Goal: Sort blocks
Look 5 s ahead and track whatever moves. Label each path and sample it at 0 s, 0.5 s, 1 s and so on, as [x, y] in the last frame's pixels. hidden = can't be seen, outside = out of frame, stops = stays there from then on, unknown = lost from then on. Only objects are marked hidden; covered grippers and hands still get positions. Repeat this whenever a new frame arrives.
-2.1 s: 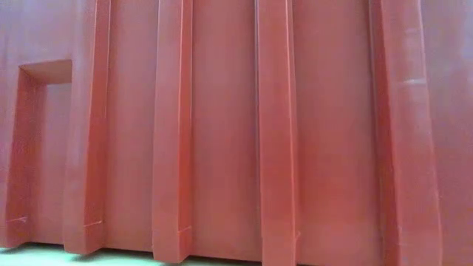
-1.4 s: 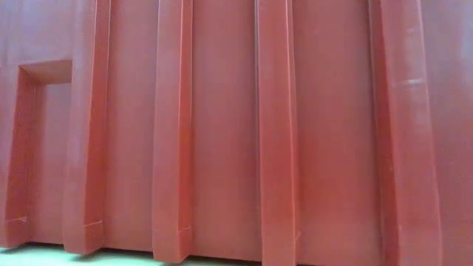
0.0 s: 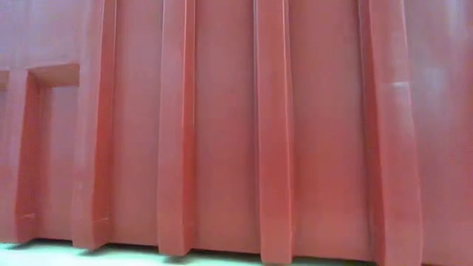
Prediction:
red ribbed plastic bin: [241, 126] [241, 126] [241, 126] [230, 125] [202, 120] [191, 118] [191, 118] [191, 118] [189, 118] [181, 117] [181, 117]

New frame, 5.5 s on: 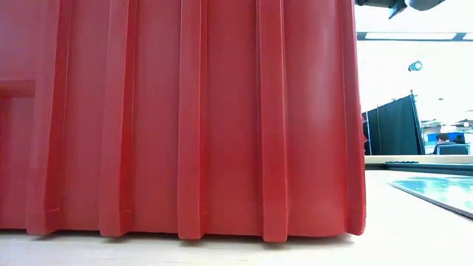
red ribbed plastic bin: [181, 117] [181, 117] [185, 117] [190, 117] [198, 118] [221, 122] [230, 124] stops

